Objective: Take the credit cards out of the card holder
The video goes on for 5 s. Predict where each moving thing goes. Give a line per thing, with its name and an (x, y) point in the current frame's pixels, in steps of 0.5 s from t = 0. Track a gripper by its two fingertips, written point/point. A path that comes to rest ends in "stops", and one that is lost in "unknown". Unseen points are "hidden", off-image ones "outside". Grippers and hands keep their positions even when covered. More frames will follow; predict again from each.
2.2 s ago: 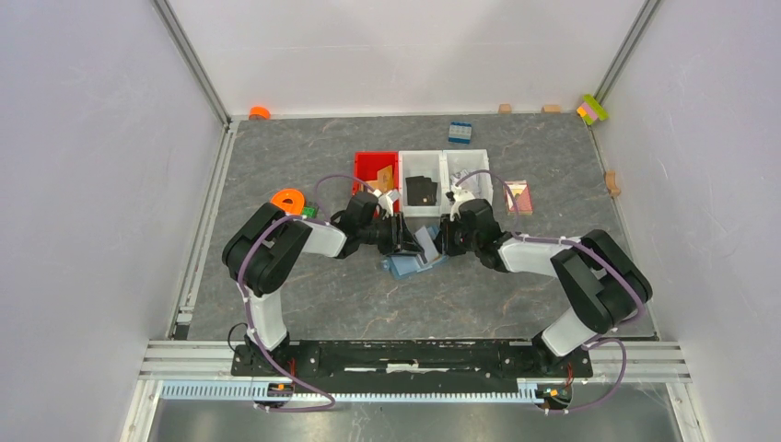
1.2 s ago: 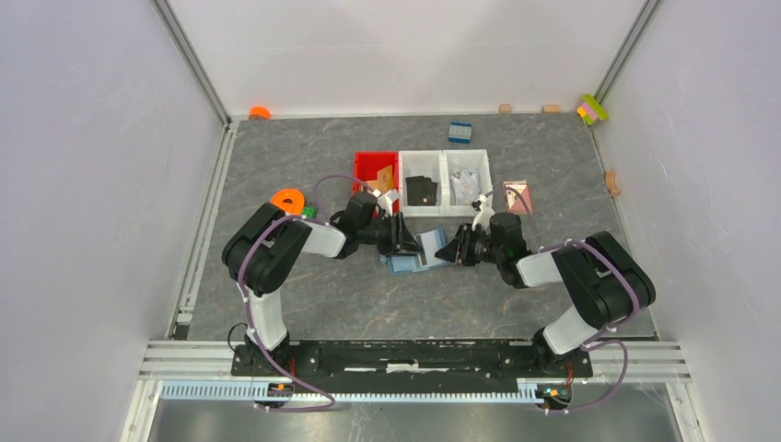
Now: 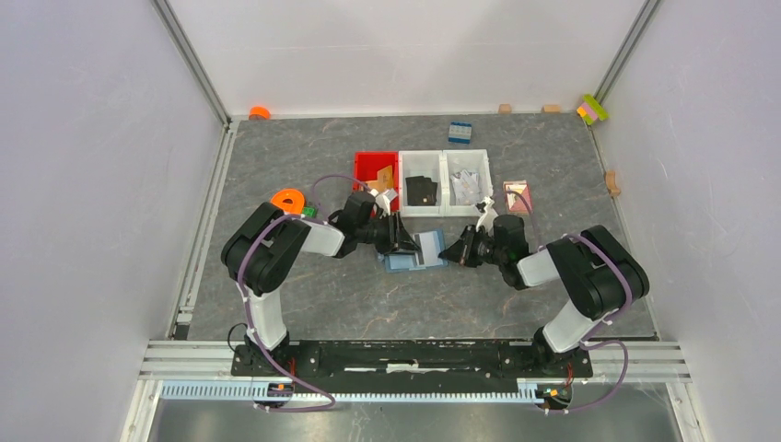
white card with black stripe: (426, 249) (421, 247) (418, 244) (421, 246) (421, 250) (418, 250) (415, 250) (412, 250) (410, 249) (413, 248) (417, 249)
robot's left gripper: (415, 252)/(420, 250) (413, 250)/(415, 249) (411, 247)/(411, 247) (413, 248)/(413, 248) (412, 251)/(412, 251) (407, 252)/(407, 252) (405, 252)/(405, 252) (402, 251)/(402, 251) (400, 248)/(400, 248) (405, 251)/(408, 249) (407, 252)/(407, 252)

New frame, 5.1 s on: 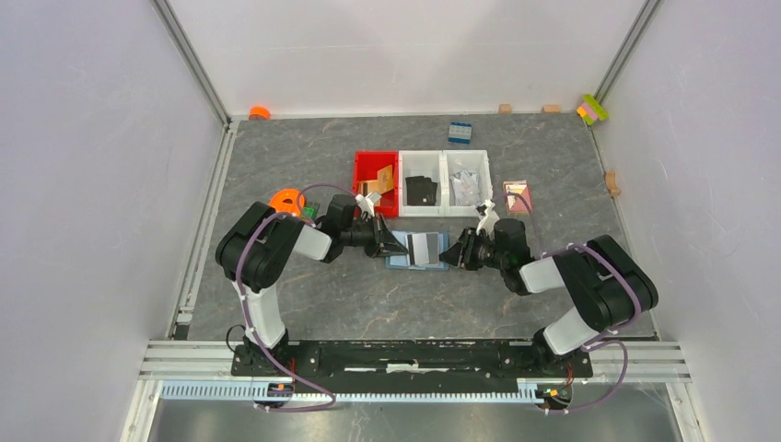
white card with black stripe: (417, 249) (417, 249) (417, 249) (417, 249) (416, 249) (415, 247) (415, 245) (414, 242) (409, 237) (403, 231) (416, 236)
robot's left gripper: (407, 251)/(407, 251) (408, 251)/(408, 251) (407, 251)/(407, 251) (409, 247)/(409, 247) (408, 250)/(411, 247) (408, 250)/(411, 248) (409, 249)/(409, 249) (407, 246)/(407, 246) (387, 238)/(387, 238) (387, 234)/(387, 234) (413, 243)/(413, 243)
robot's right gripper: (439, 256)/(444, 257) (439, 256)/(445, 257) (434, 258)/(441, 259) (435, 254)/(440, 255) (435, 253)/(439, 253) (432, 250)/(436, 249) (434, 244)/(434, 244) (432, 241)/(432, 241) (432, 239)/(432, 239) (444, 249)/(450, 247) (428, 251)/(441, 240)

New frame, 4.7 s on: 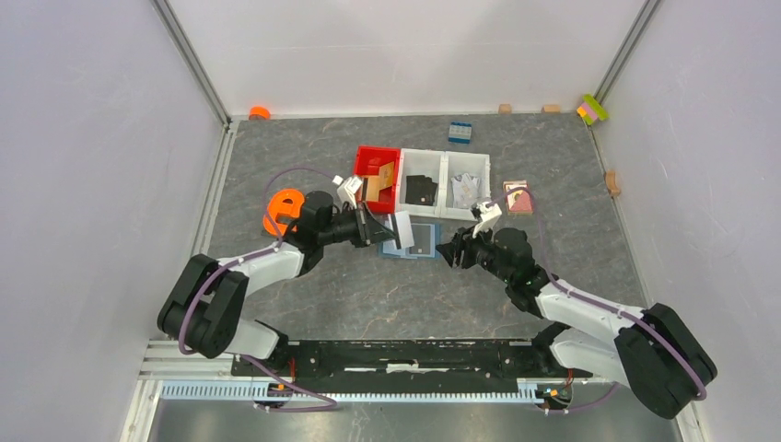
white card with black stripe: (402, 230) (424, 239) (426, 242) (430, 244) (430, 245) (430, 245) (436, 238) (456, 200) (458, 190) (453, 195) (449, 187)
robot's left gripper: (396, 235)/(396, 235) (417, 245)/(417, 245) (419, 247)/(419, 247) (422, 250)/(422, 250) (422, 250)/(422, 250) (421, 250)/(421, 250) (409, 243)/(415, 247) (360, 225)/(387, 227) (356, 234)/(383, 233) stops
robot's right gripper: (437, 245)/(450, 239) (429, 251)/(440, 240) (430, 249)/(436, 242) (430, 251)/(437, 242) (432, 248)/(433, 246) (433, 247)/(433, 247) (439, 241)/(439, 241) (460, 205)/(460, 205) (463, 188)/(463, 188) (471, 182)/(471, 182) (466, 160)/(466, 160)

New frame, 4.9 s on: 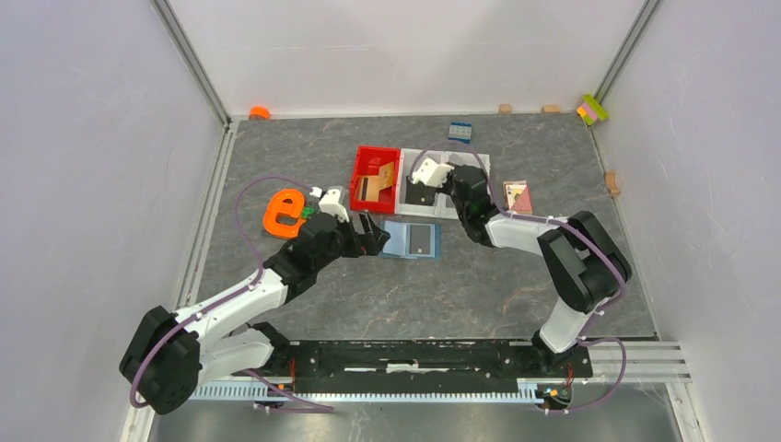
white card with black stripe: (447, 192) (461, 164) (458, 179) (462, 188) hidden hidden (464, 189) stops
robot's left gripper: (360, 234)/(387, 233) (361, 236)/(388, 236) (363, 236)/(390, 236) (364, 236)/(391, 236) (365, 238)/(392, 238) (365, 242)/(393, 240) (372, 240)/(398, 237) (398, 246)/(399, 245) (398, 243)/(398, 243) (396, 235)/(396, 235) (397, 234)/(397, 234)
robot's right gripper: (467, 165)/(467, 165) (462, 152)/(462, 152) (462, 185)/(462, 185) (454, 186)/(466, 188) (445, 181)/(474, 180) (449, 239)/(479, 234) (429, 248)/(454, 242) (418, 251)/(438, 245) (429, 243)/(452, 236) (430, 248)/(448, 235) (440, 244)/(444, 239)

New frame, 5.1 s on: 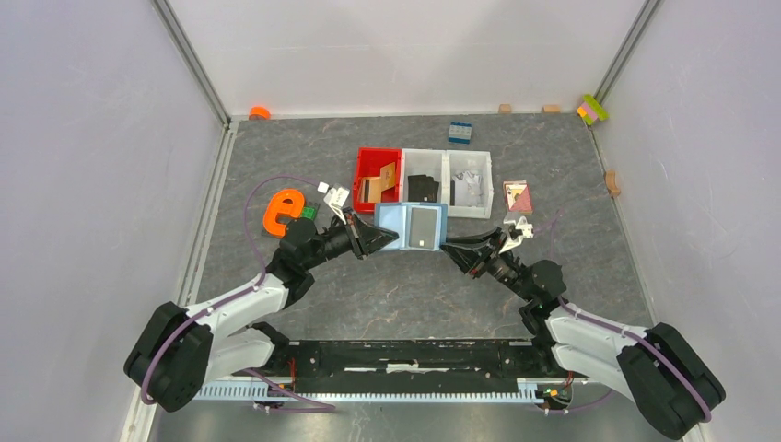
blue card holder: (411, 227) (412, 227) (413, 227) (414, 228) (413, 230) (412, 231) (411, 233) (413, 233) (427, 236) (428, 245) (431, 255)
robot's left gripper: (397, 234)/(397, 234) (398, 234)/(398, 234) (399, 235)/(399, 235) (400, 235)/(400, 235) (400, 236)/(400, 236) (401, 237)/(401, 237) (402, 238)/(402, 238) (404, 238)/(404, 238) (413, 243)/(413, 243) (419, 250)/(421, 251) (412, 244)/(426, 250)
robot's right gripper: (440, 243)/(443, 239) (438, 246)/(441, 242) (432, 250)/(444, 236) (438, 242)/(442, 237) (437, 242)/(438, 241) (435, 246)/(435, 245) (433, 248)/(433, 248) (430, 245)/(430, 244) (425, 251)/(435, 240) (428, 246)/(433, 243) (432, 249)/(435, 248)

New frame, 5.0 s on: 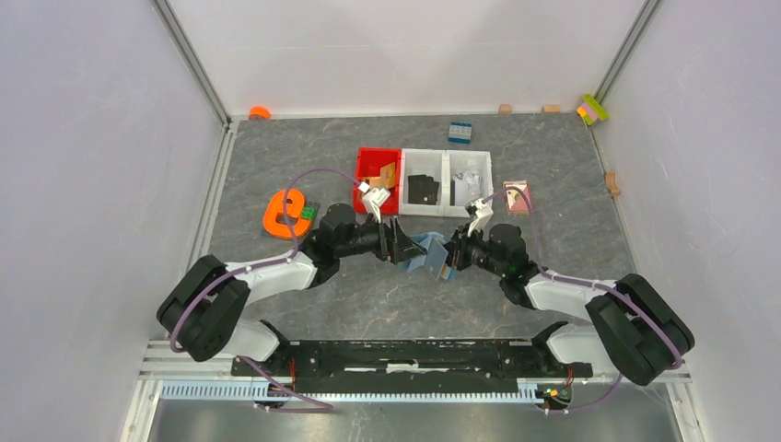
robot's left gripper: (412, 244)/(426, 250) (424, 251)/(442, 260) (423, 251)/(446, 265) (425, 253)/(430, 256) (407, 253)/(413, 255) (401, 254)/(417, 257) (402, 259)/(408, 260) (404, 255)/(408, 256) stops
robot's right gripper: (432, 249)/(435, 248) (429, 252)/(431, 251) (431, 257)/(434, 256) (431, 256)/(433, 256) (429, 256)/(430, 256) (429, 256)/(430, 256) (428, 256)/(430, 256) (428, 256)/(430, 255) (430, 255)/(441, 253) (436, 241)/(448, 236) (424, 259)/(428, 257)

